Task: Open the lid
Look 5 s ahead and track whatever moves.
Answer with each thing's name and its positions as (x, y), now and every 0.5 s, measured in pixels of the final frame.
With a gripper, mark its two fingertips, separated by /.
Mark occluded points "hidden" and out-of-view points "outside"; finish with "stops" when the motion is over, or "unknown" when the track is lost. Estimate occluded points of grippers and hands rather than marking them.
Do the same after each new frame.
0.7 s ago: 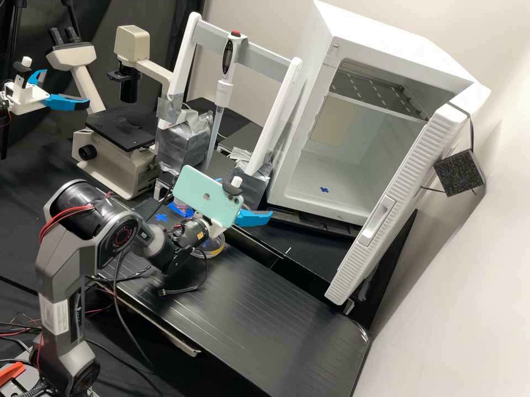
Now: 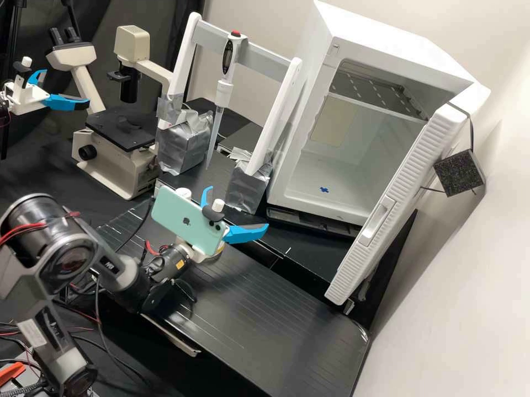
robot's right gripper: (264, 224)/(225, 196) (246, 235)/(204, 206) (238, 241)/(195, 215) (234, 243)/(190, 220) (228, 243)/(197, 227) (228, 243)/(198, 227) (231, 244)/(200, 228) (234, 246)/(204, 229) (228, 238)/(197, 222) (228, 242)/(197, 225) (235, 248)/(192, 225)

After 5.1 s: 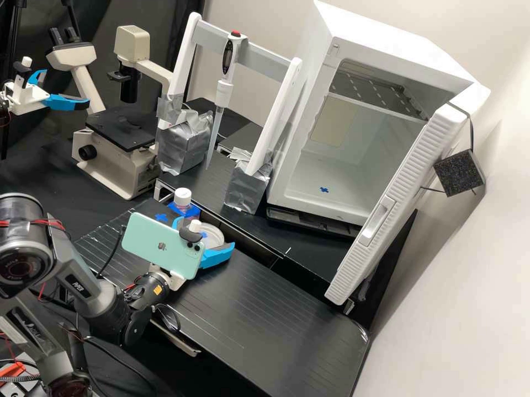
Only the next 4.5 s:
clear petri dish lid: (205, 239) (206, 239) (207, 240) (209, 235) (229, 240) (254, 260) (262, 271) stops
robot's right gripper: (235, 249)/(192, 225) (231, 245)/(201, 228) (232, 245)/(202, 227) (237, 243)/(207, 224) (249, 246)/(220, 223) (280, 275)/(255, 246) (287, 294)/(253, 254) (287, 292)/(253, 252) (268, 248)/(228, 210) (244, 222)/(203, 187)

